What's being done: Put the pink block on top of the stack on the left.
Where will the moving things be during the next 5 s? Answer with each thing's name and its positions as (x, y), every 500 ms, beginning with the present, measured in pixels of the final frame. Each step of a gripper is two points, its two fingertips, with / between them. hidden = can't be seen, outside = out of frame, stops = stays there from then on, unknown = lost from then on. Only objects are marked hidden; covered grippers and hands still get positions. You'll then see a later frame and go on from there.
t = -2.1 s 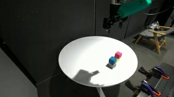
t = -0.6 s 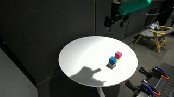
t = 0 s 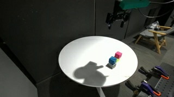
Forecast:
gripper: (122, 28)/(111, 29) (120, 31)/(110, 32) (122, 32)/(113, 33) (125, 33)/(116, 34) (125, 36)/(118, 38) (126, 38)/(121, 41) (126, 38)/(121, 41) (127, 40)/(122, 43) (127, 41)/(122, 44) (127, 41)/(122, 45) (126, 43)/(121, 46)

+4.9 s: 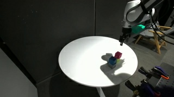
gripper: (127, 42)/(122, 45) (125, 44)/(120, 47) (122, 46)/(117, 49) (122, 48)/(117, 51) (123, 49)/(118, 52) (124, 49)/(118, 52) (124, 50)/(119, 53) (123, 51)/(118, 53) (123, 51)/(118, 54) (122, 51)/(117, 54) (122, 52)/(117, 55)

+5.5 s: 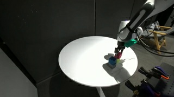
pink block: (118, 55) (118, 54) (118, 53) (119, 52) (118, 49) (117, 48) (116, 49) (116, 51) (115, 53) (115, 54) (115, 55)
gripper: (122, 53)/(117, 56) (120, 54)/(117, 56) (120, 53)/(117, 55) (121, 51)/(118, 52) (120, 48)/(117, 49) (119, 47)/(116, 49) (117, 48)/(115, 50) (118, 49)/(115, 51) (117, 51)/(115, 53) (117, 52)/(115, 55) (116, 52)/(114, 55)

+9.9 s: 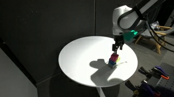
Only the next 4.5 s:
gripper: (121, 50)/(116, 54) (124, 48)/(118, 52) (126, 45)/(119, 49) (127, 42)/(120, 46) (128, 39)/(122, 42) (131, 37)/(124, 39) (134, 36)/(128, 39) (137, 36)/(131, 39) (138, 36)/(131, 39) unknown

